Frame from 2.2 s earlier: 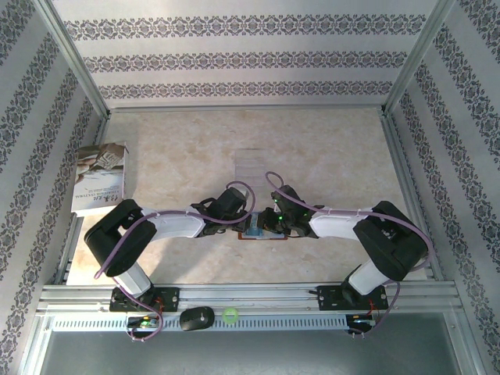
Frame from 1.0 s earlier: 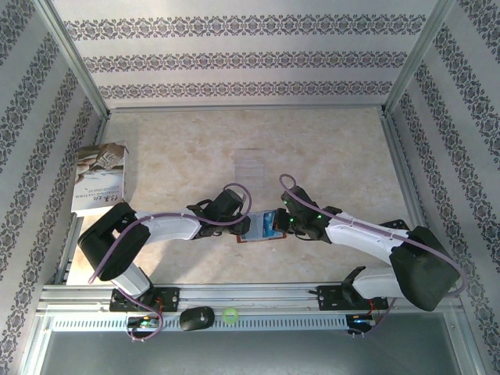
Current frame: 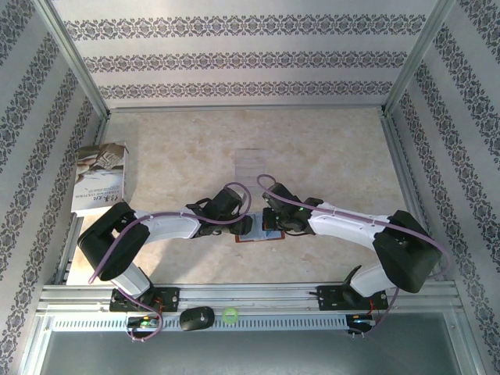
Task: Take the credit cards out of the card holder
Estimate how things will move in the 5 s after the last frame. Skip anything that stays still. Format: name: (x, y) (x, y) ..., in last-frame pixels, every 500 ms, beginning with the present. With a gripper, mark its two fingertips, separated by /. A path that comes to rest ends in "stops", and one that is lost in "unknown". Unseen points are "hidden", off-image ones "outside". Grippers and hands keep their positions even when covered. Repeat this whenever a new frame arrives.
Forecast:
blue credit card: (269, 223) (257, 186) (246, 168) hidden hidden hidden hidden (251, 158) stops
robot's left gripper: (236, 222)/(248, 225) (227, 204)/(250, 208) (188, 192)/(212, 190) (185, 197)/(210, 194) (183, 199)/(208, 195) (183, 200)/(208, 196) (183, 200)/(208, 196) (184, 200)/(209, 195) (187, 198)/(209, 191) (186, 205)/(207, 198) (188, 206)/(208, 200)
robot's right gripper: (268, 221)/(268, 221) (262, 187)/(262, 187) (245, 171)/(245, 171) (244, 154)/(244, 153) (251, 151)/(251, 151) (251, 155)/(251, 155) (251, 160)/(251, 160) (247, 148)/(252, 138) (248, 161)/(259, 155) (242, 235)/(253, 228) (239, 232)/(244, 228)

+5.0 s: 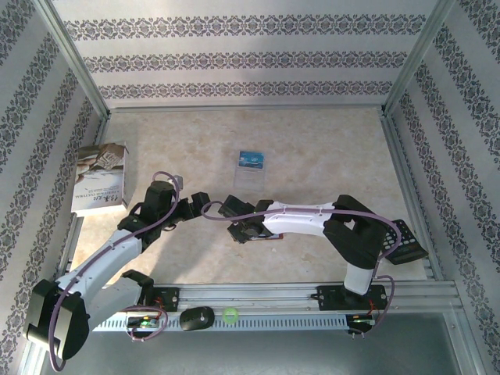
robot's left gripper: (188, 206)/(208, 200) (202, 210)/(218, 207) (226, 223)/(233, 223) (238, 223)/(239, 223) (242, 223)/(243, 223) (242, 223)/(243, 223) (242, 223)/(243, 223) (241, 223)/(243, 223) (236, 221)/(239, 222) stops
robot's right gripper: (239, 232)/(244, 228) (241, 229)/(241, 229) (248, 222)/(248, 222) (249, 225)/(249, 225) (253, 223)/(253, 223) (265, 215)/(273, 214) (270, 224)/(271, 224) (253, 214)/(257, 214) (252, 218)/(256, 219) (251, 220)/(255, 220) (248, 217)/(251, 217)

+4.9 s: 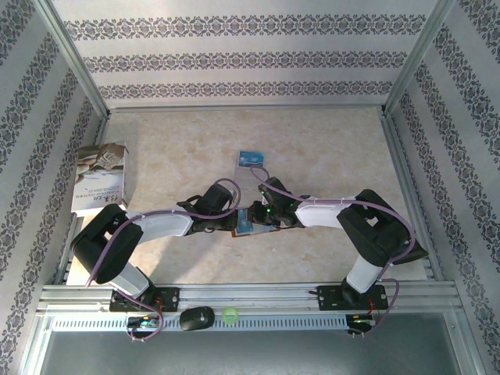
brown card holder: (255, 221) (255, 220) (263, 220) (265, 220) (265, 220) (265, 220) (265, 220) (264, 220) (266, 219) stops
blue credit card: (244, 221) (245, 220) (252, 220) (253, 220) (254, 220) (253, 220) (253, 220) (252, 220) (254, 219) stops
robot's left gripper: (235, 222)/(236, 222) (235, 221)/(235, 221) (229, 222)/(231, 222) (237, 215)/(246, 216) (237, 215)/(246, 217) (234, 213)/(247, 216) (232, 212)/(245, 215) (231, 213)/(244, 216) (231, 212)/(244, 215) (238, 212)/(247, 214) (251, 213)/(255, 214)
robot's right gripper: (248, 217)/(252, 218) (251, 216)/(254, 217) (260, 214)/(268, 214) (259, 212)/(262, 213) (261, 217)/(266, 218) (261, 217)/(272, 214) (260, 220)/(272, 216) (261, 221)/(272, 217) (268, 218)/(280, 215) (272, 213)/(278, 213) (267, 217)/(271, 217)

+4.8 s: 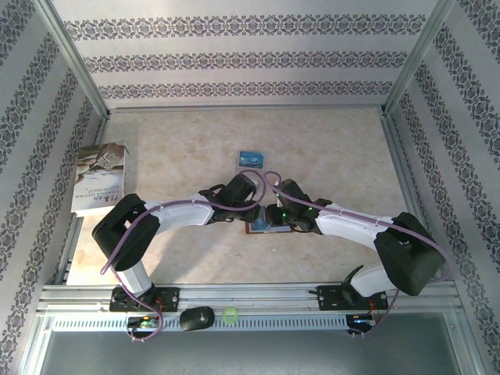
blue credit card: (258, 219) (259, 218) (259, 218) (263, 217) (265, 217) (265, 216) (259, 198) (252, 175) (245, 153) (247, 153) (251, 156)
robot's left gripper: (252, 211)/(257, 212) (249, 216)/(252, 217) (249, 215)/(251, 216) (248, 215)/(249, 216) (247, 215)/(249, 216) (248, 215)/(248, 215) (246, 214)/(246, 214) (232, 199)/(247, 201) (199, 198)/(223, 198) (189, 201)/(215, 199) (189, 203)/(214, 200)
robot's right gripper: (268, 215)/(272, 215) (265, 219)/(269, 219) (264, 220)/(267, 220) (269, 219)/(269, 219) (270, 220)/(276, 221) (269, 219)/(271, 219) (280, 214)/(280, 214) (269, 187)/(269, 187) (251, 154)/(251, 154) (256, 149)/(256, 149) (255, 155)/(255, 155)

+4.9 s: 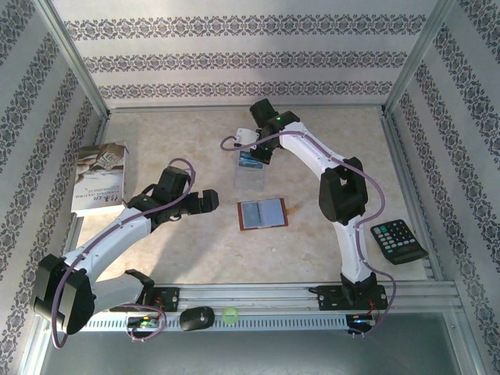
brown card holder: (262, 214) (262, 214) (262, 214) (262, 214) (262, 214) (259, 215) (252, 220) stops
robot's left gripper: (189, 203)/(214, 200) (190, 203)/(215, 200) (191, 203)/(215, 199) (191, 209)/(214, 204) (194, 211)/(215, 206) (197, 212)/(216, 208) (214, 216)/(222, 215) (228, 224)/(230, 224) (234, 224)/(234, 224) stops
robot's right gripper: (256, 155)/(256, 155) (253, 159)/(255, 153) (243, 140)/(252, 131) (247, 213)/(258, 207) (245, 224)/(254, 217) (246, 221)/(247, 220) (240, 222)/(240, 222) (238, 222)/(238, 222) (240, 224)/(240, 224) (257, 223)/(261, 222) (247, 212)/(250, 212)

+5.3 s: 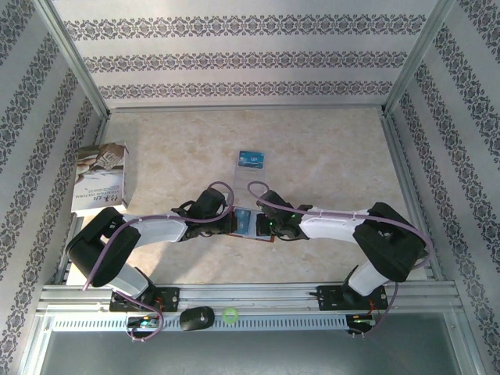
blue credit card: (241, 222) (241, 222) (241, 222) (243, 222) (245, 223) (246, 223) (247, 223) (248, 223) (256, 221) (261, 203) (249, 165)
robot's left gripper: (236, 225)/(237, 225) (234, 220)/(238, 220) (230, 219)/(233, 219) (229, 222)/(232, 222) (230, 219)/(235, 220) (237, 220)/(241, 220) (238, 220)/(240, 221) (239, 220)/(240, 221) (239, 220)/(240, 221) (231, 212)/(245, 213) (205, 204)/(228, 203)
robot's right gripper: (260, 226)/(261, 226) (253, 218)/(257, 218) (246, 226)/(249, 226) (247, 226)/(252, 227) (249, 224)/(256, 224) (251, 223)/(257, 224) (252, 223)/(258, 224) (251, 224)/(255, 225) (263, 223)/(263, 223) (265, 205)/(265, 205) (257, 168)/(257, 168)

